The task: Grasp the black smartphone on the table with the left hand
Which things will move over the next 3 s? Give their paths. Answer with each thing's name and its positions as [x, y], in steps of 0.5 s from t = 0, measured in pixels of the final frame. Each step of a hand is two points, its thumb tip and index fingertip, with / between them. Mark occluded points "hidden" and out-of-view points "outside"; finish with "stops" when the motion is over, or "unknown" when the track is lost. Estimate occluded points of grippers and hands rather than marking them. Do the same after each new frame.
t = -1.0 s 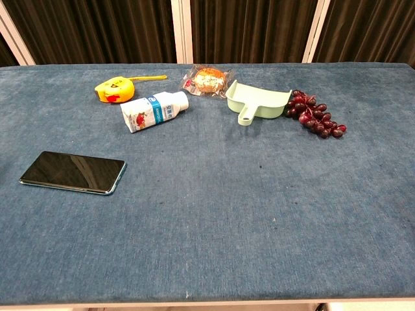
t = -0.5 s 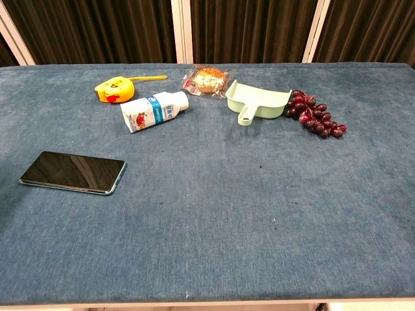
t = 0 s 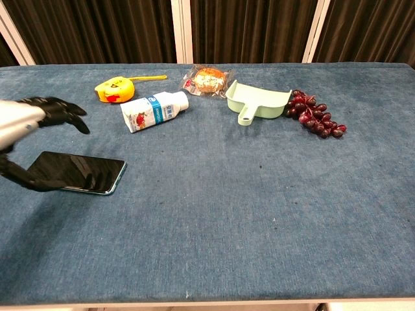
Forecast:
black smartphone with blue back: [74, 172] [74, 172] [74, 170] [72, 168] [63, 163] [64, 165] [78, 165]
left robot hand: [65, 184]/[88, 133] [70, 193]/[90, 148] [75, 193]/[91, 156] [71, 185]/[92, 159] [62, 167]/[78, 161] [64, 171]/[84, 155] [65, 152]/[91, 128]

